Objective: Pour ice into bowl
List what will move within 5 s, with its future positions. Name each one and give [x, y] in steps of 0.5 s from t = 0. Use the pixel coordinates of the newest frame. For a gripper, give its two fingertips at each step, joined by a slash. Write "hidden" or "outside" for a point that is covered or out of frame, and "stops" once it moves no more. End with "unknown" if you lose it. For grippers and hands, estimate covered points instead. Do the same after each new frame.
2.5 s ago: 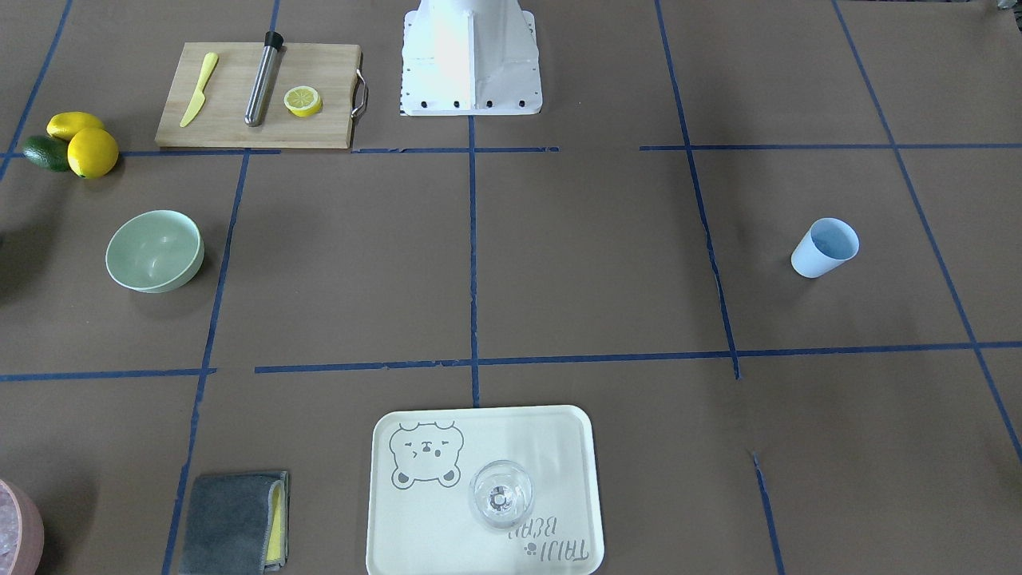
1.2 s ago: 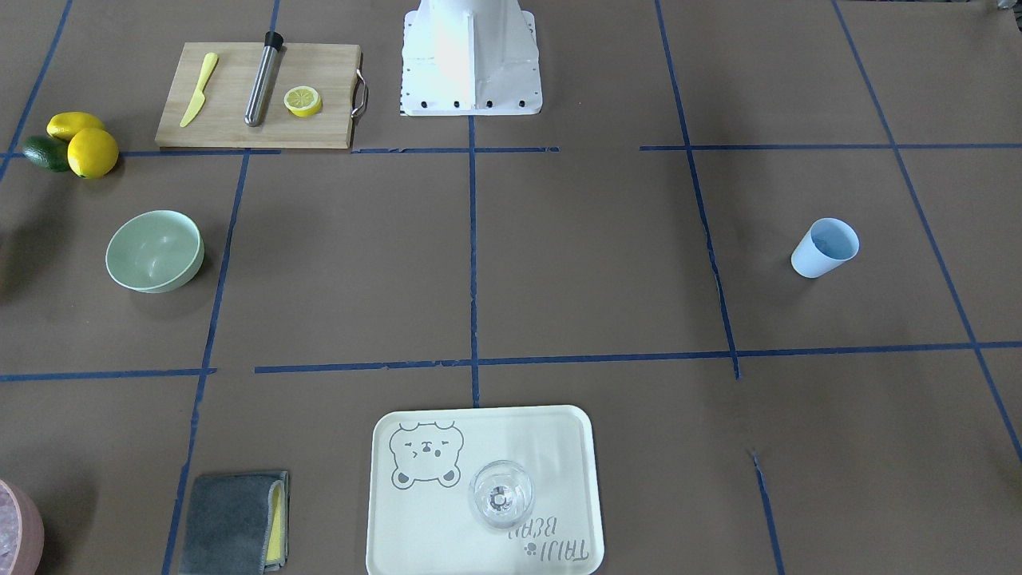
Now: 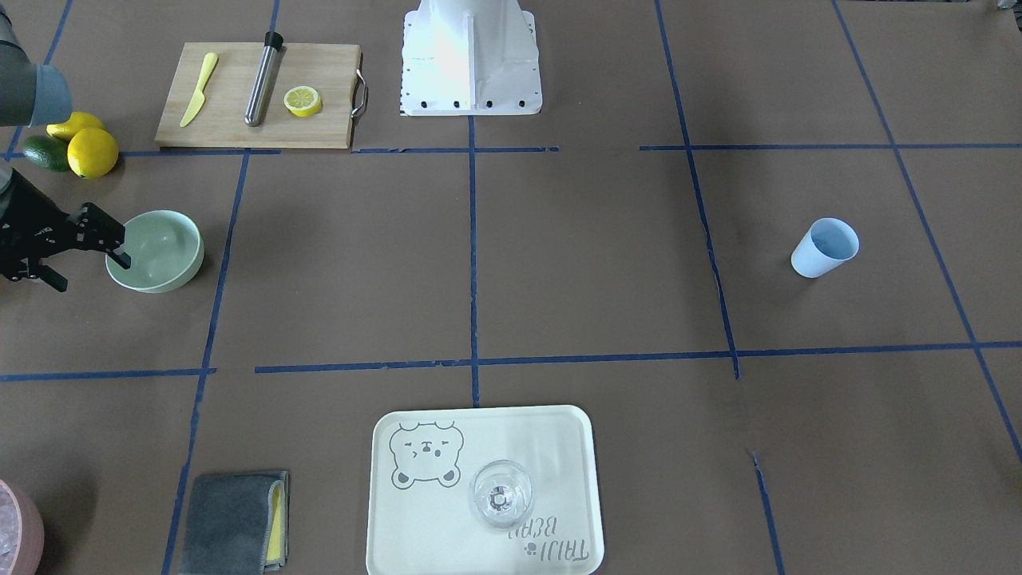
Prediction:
pale green bowl: [155, 251] [161, 249] [178, 254] [240, 268] [371, 265] [501, 263] [539, 259] [549, 256] stops
robot's right gripper: [127, 268]/[67, 289] [143, 269]/[102, 283] [133, 275]/[129, 277] [205, 286]/[202, 287] [344, 285]/[342, 285] [466, 273]/[463, 274] [512, 264]/[507, 265] [530, 266]/[489, 270] [468, 300]/[404, 308] [238, 352]/[160, 375] outside

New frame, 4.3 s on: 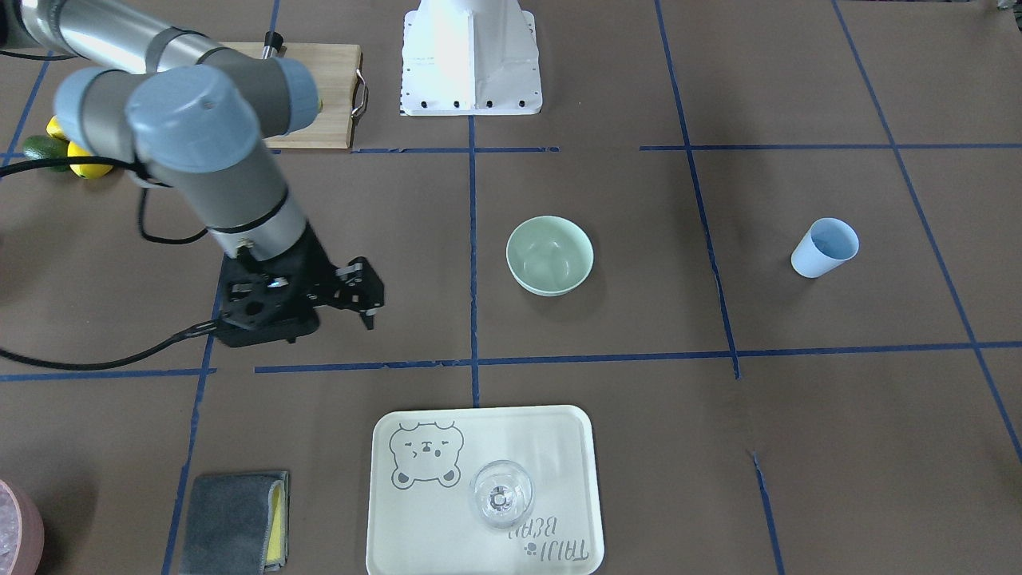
robot's left gripper: outside outside outside/[1018, 168] [946, 225]/[882, 202] [892, 207]/[833, 194] [879, 201]/[823, 196] [849, 217]/[795, 213] [842, 229]/[789, 226] [853, 248]/[799, 248] [857, 265]/[803, 266] [861, 273]/[807, 275]
robot's right gripper: [373, 325]/[302, 337] [69, 363]/outside outside outside outside outside stops

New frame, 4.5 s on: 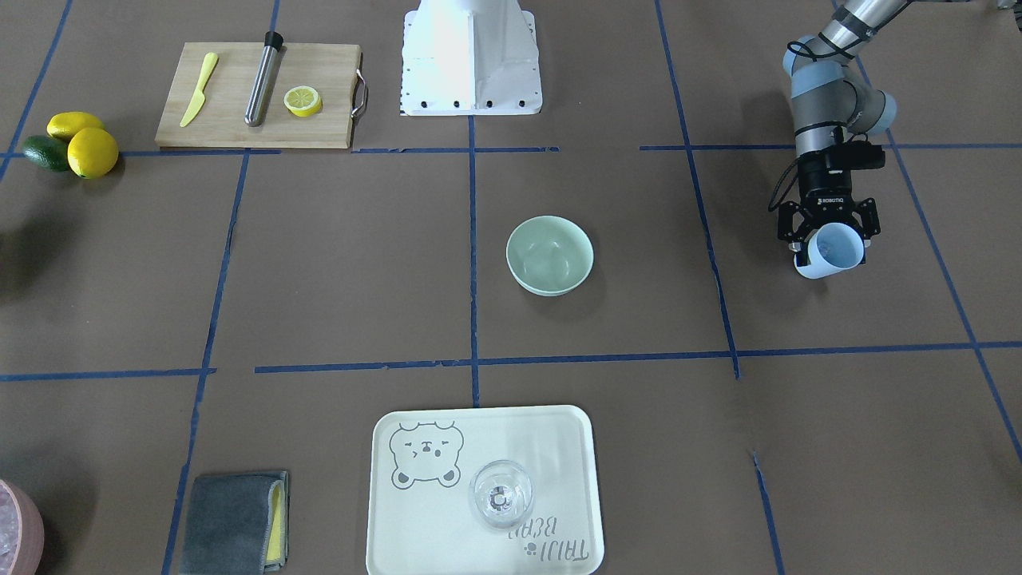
light blue cup: [830, 251] [830, 250] [829, 250] [829, 249] [781, 237] [733, 225] [680, 220] [630, 216] [615, 211] [613, 218] [615, 229]
clear ice cubes: hidden hidden hidden hidden hidden [720, 232] [678, 227] [631, 222] hidden hidden hidden
robot's left gripper: [858, 265]/[805, 267] [860, 273]/[806, 276] [852, 278]/[805, 280] [840, 274]/[801, 273] [802, 256]/[757, 251] [745, 253]/[698, 244] [716, 260]/[668, 259] [651, 234]/[618, 244] [624, 220]/[609, 235] [616, 226]/[610, 241] [616, 236]/[613, 252]

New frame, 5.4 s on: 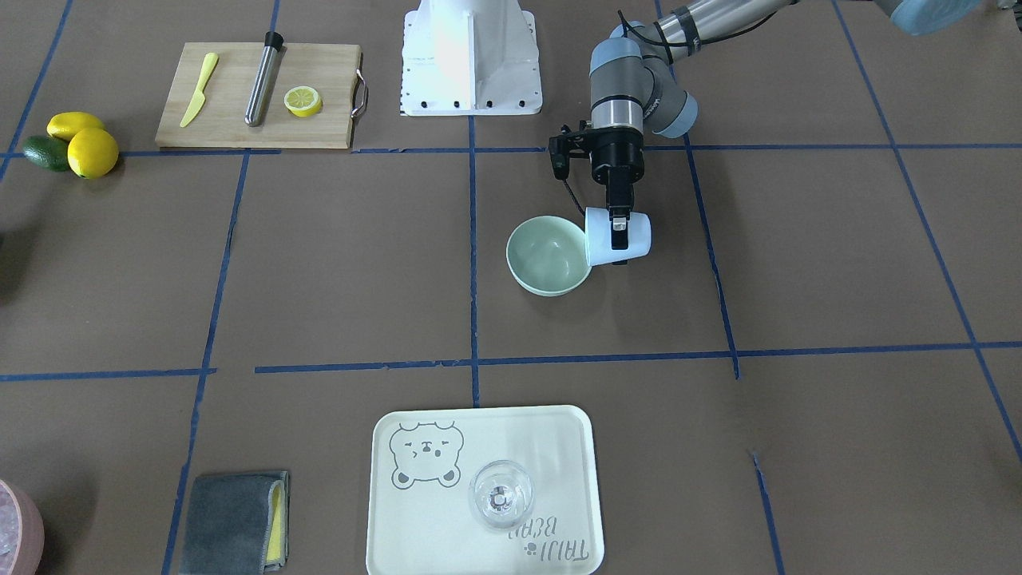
light blue cup: [616, 236] [608, 236] [600, 235] [595, 226] [595, 209] [594, 192] [586, 167] [578, 143] [607, 144] [663, 163] [719, 181]
robot's left gripper: [620, 248]/[620, 263] [603, 251]/[607, 263] [595, 247]/[603, 259] [596, 247]/[603, 259] [595, 239]/[601, 253] [601, 204]/[591, 224] [614, 187]/[574, 197] [594, 171]/[544, 158] [600, 174]/[551, 156] [660, 198]/[614, 187] [727, 214]/[685, 202]

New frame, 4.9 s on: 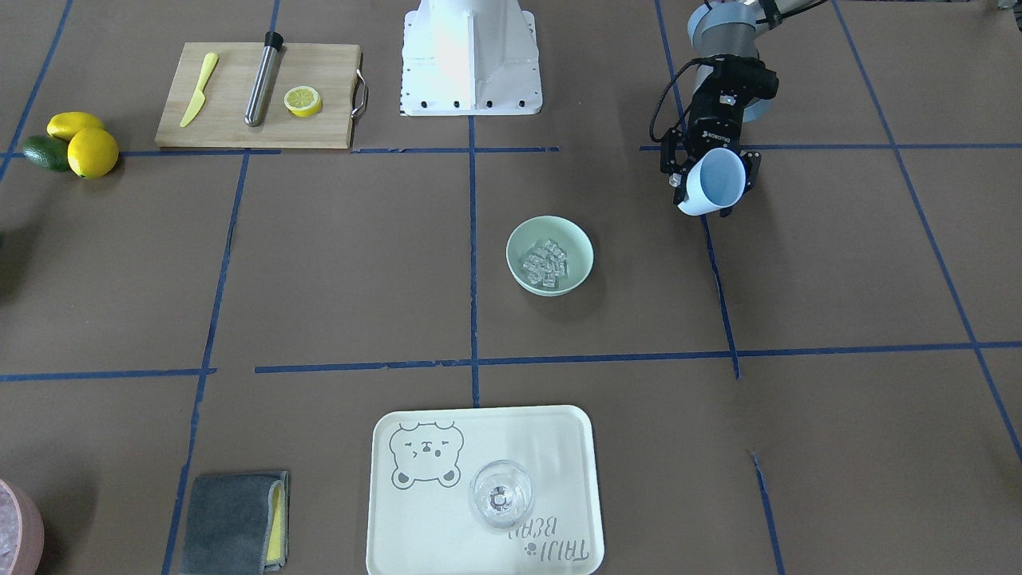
light blue cup: [712, 180] [774, 190] [835, 199] [861, 209] [856, 221] [851, 230] [845, 235] [840, 239] [837, 243] stops
robot's left gripper: [722, 213]/[679, 202] [790, 212]/[750, 201] [859, 225]/[818, 220] [885, 236]/[843, 234] [873, 250]/[831, 249] [869, 256]/[828, 256] [861, 260]/[820, 260] [857, 264]/[816, 263] [862, 261]/[809, 261] [864, 258]/[809, 258] [879, 253]/[824, 250]

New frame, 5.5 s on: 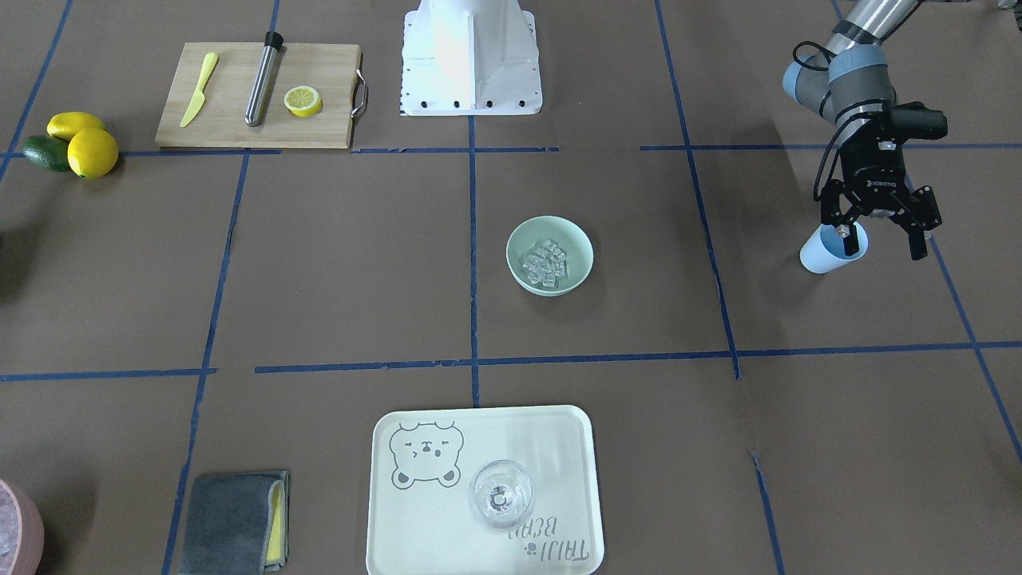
pale green bowl: [549, 256] [549, 256] [549, 256] [549, 256] [549, 256] [549, 256] [549, 256] [546, 254] [536, 242] [492, 236] [316, 248]
clear ice cubes: [545, 264] [545, 264] [545, 264] [545, 264] [545, 264] [545, 264] [544, 264] [542, 262] [534, 251] [492, 245] [324, 256]
robot's left gripper: [918, 256]/[855, 252] [998, 297]/[918, 291] outside outside outside outside outside outside outside stops
robot's right gripper: outside outside outside [85, 248]/[8, 275] [354, 199]/[291, 222] [493, 228]/[436, 240] [515, 257]/[466, 266] [510, 262]/[493, 265] [520, 251]/[518, 251] [457, 247]/[454, 247] [280, 273]/[277, 274]

